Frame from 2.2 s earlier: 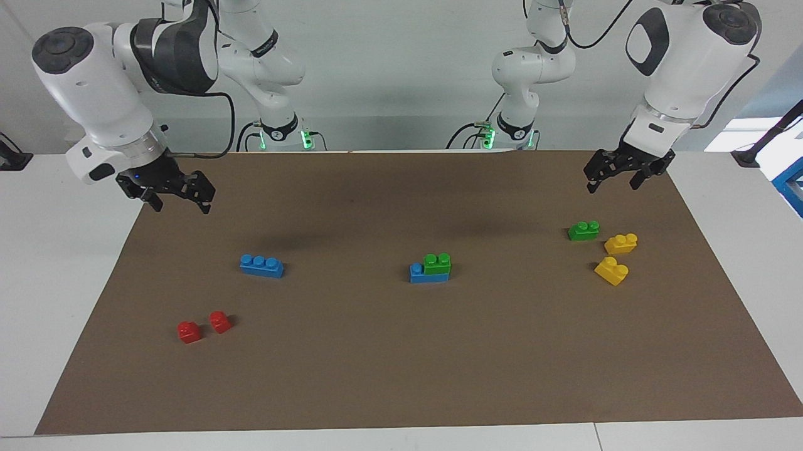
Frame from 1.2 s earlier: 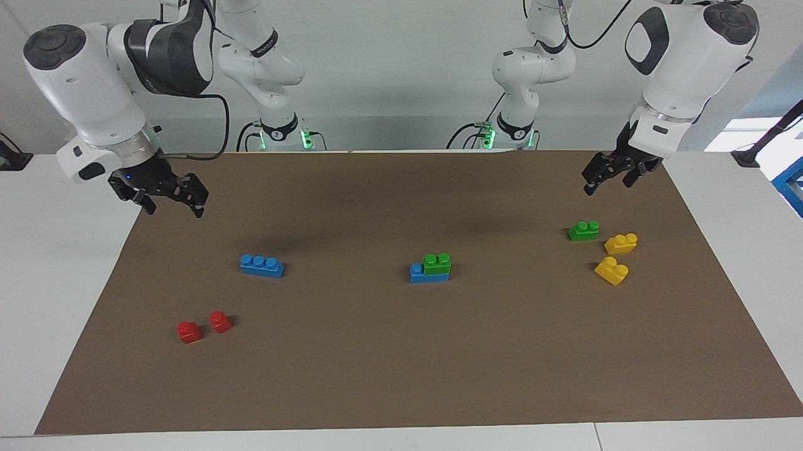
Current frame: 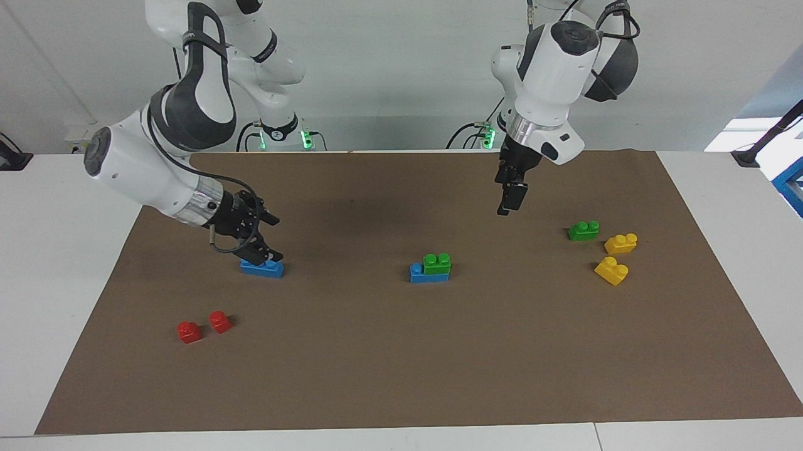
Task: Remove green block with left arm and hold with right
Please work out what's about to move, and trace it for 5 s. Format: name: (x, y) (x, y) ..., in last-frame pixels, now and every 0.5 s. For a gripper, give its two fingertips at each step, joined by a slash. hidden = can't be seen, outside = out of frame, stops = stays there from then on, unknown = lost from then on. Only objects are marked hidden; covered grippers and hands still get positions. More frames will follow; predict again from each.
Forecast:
robot's left gripper: (505, 213)/(502, 184) (474, 229)/(467, 199) (461, 246)/(451, 216) (455, 258)/(445, 230) (447, 269)/(436, 240) (445, 273)/(434, 244) (446, 274)/(435, 246) (449, 273)/(439, 245) stops
robot's right gripper: (275, 224)/(278, 256) (330, 233)/(331, 265) (353, 247)/(353, 279) (370, 256)/(371, 287) (391, 270)/(393, 301) (408, 276)/(409, 306) (415, 275)/(417, 304) (416, 270)/(419, 300) (415, 266)/(419, 295) (419, 262)/(424, 291) (426, 260)/(431, 288)

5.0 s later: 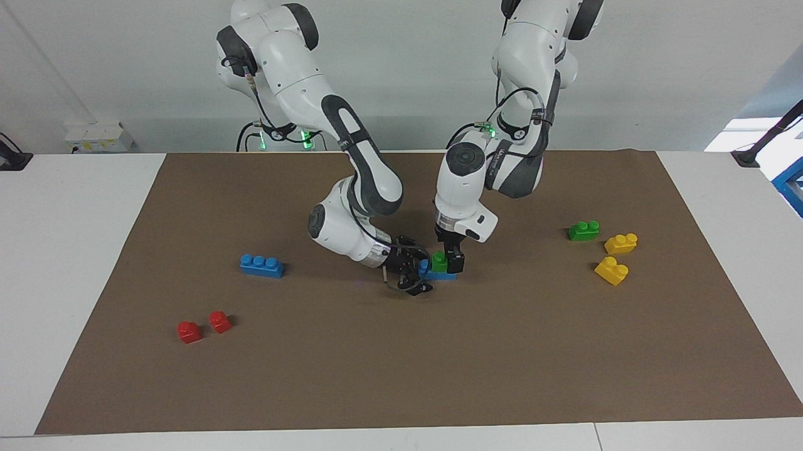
green block: (444, 262) (445, 262) (445, 262) (446, 261) (454, 246) (495, 235) (546, 235) (567, 243) (565, 255) stops
long blue block: (437, 272) (438, 273) (438, 273) (438, 272) (438, 272) (421, 277) (346, 271) (283, 270) (285, 281) (299, 289) (300, 292)
robot's left gripper: (451, 272)/(442, 243) (452, 272)/(443, 244) (452, 272)/(443, 245) (452, 269)/(449, 258) (459, 259)/(455, 249) (504, 238)/(501, 227) (557, 245)/(558, 233) (573, 252)/(576, 242) (571, 266)/(574, 257) (564, 269)/(570, 261) (559, 270)/(572, 256)
robot's right gripper: (426, 260)/(431, 288) (431, 270)/(433, 282) (431, 270)/(433, 282) (431, 269)/(433, 281) (431, 271)/(433, 282) (423, 275)/(425, 287) (342, 270)/(343, 283) (260, 268)/(260, 281) (280, 282)/(281, 294) (297, 289)/(298, 302) (297, 291)/(297, 304)

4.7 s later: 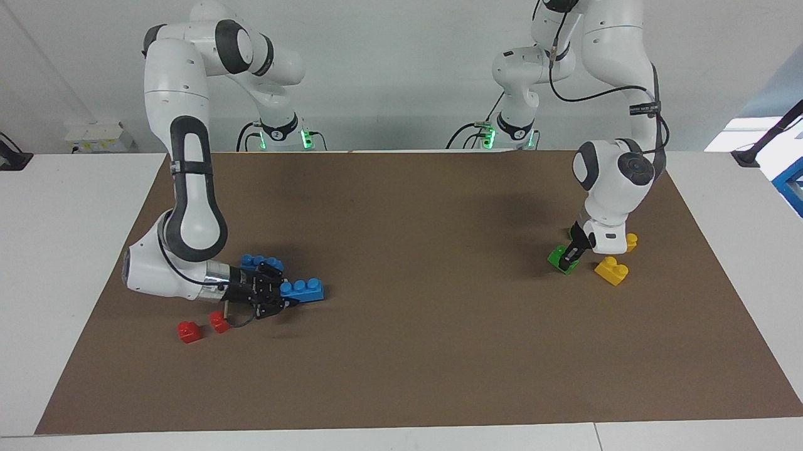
robot's left gripper: (564, 269)/(570, 261) (560, 269)/(578, 249) (583, 249)/(602, 229) (600, 211)/(632, 199) (598, 183)/(637, 177) (595, 180)/(635, 176) stops
robot's right gripper: (297, 290)/(298, 303) (296, 292)/(296, 305) (296, 293)/(297, 306) (297, 293)/(297, 306) (298, 292)/(299, 310) (301, 285)/(301, 319) (302, 282)/(301, 316) (286, 262)/(286, 296) (248, 247)/(248, 281) (220, 226)/(231, 252) (189, 208)/(220, 221)

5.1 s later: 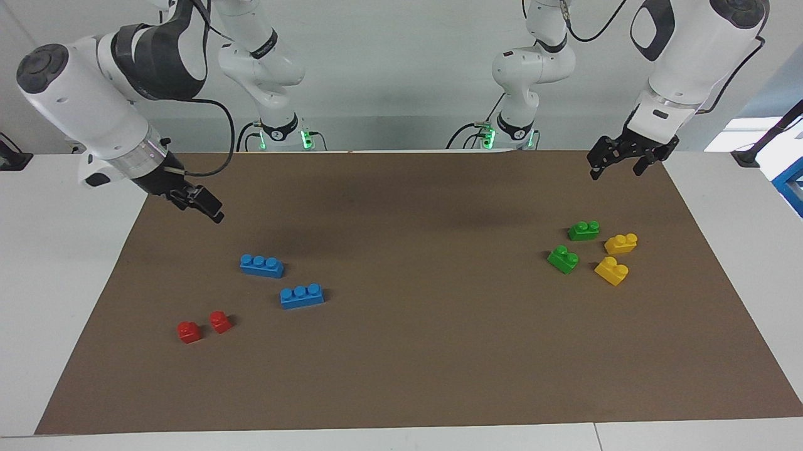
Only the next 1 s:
robot's right gripper: (187, 207)/(219, 218) (198, 186)/(240, 188) (183, 186)/(228, 187)

